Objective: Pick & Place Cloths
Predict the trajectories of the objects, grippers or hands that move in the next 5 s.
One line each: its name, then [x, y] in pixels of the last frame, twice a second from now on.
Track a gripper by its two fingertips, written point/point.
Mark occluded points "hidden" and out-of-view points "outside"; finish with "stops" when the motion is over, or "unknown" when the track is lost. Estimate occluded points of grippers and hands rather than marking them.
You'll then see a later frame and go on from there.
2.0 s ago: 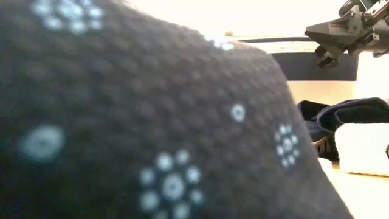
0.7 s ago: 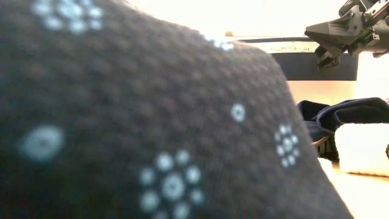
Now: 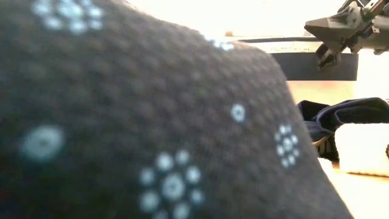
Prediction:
navy garment: [343, 129] [343, 129] [343, 129] [343, 129] [343, 129] [342, 130] [337, 127] [287, 88] [228, 53] [199, 32] [168, 18]
right gripper: [306, 23]/[305, 27] [304, 16]/[303, 19] outside [296, 27]/[299, 28] [295, 78]/[303, 75] [298, 137]/[324, 135] [304, 119]/[314, 119] [268, 36]/[274, 38] [226, 5]/[232, 6] outside outside

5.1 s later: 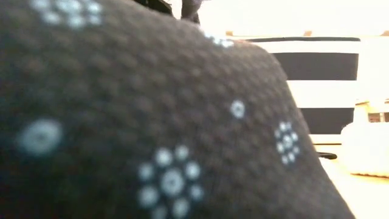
navy garment: [161, 15] [143, 18] [144, 24] [145, 30] [112, 46] hidden hidden hidden hidden hidden hidden

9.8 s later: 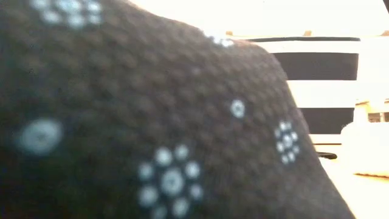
right gripper: outside outside outside outside outside outside [160, 1]/[172, 18] [154, 28]/[180, 43] [167, 92]/[194, 102] [180, 117]/[189, 120] [178, 79]/[184, 81]

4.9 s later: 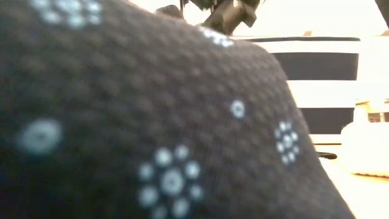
dark gray garment: hidden [177, 52] [167, 34] [156, 27] [138, 35] hidden hidden hidden hidden hidden hidden
right gripper: [179, 97]/[185, 100] [174, 6]/[180, 7] outside outside outside outside outside outside outside outside outside

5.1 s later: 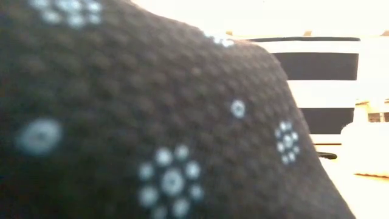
navy floral-patterned shirt: [152, 122] [152, 122] [139, 126] [128, 134] [120, 126] [118, 99] [129, 62] [146, 31] [138, 19] [170, 8] [211, 4]
left gripper: outside [115, 91]/[140, 91] [122, 119]/[140, 118] [129, 120]/[138, 119] [131, 71]/[137, 71] [131, 27]/[137, 27] outside outside outside outside outside

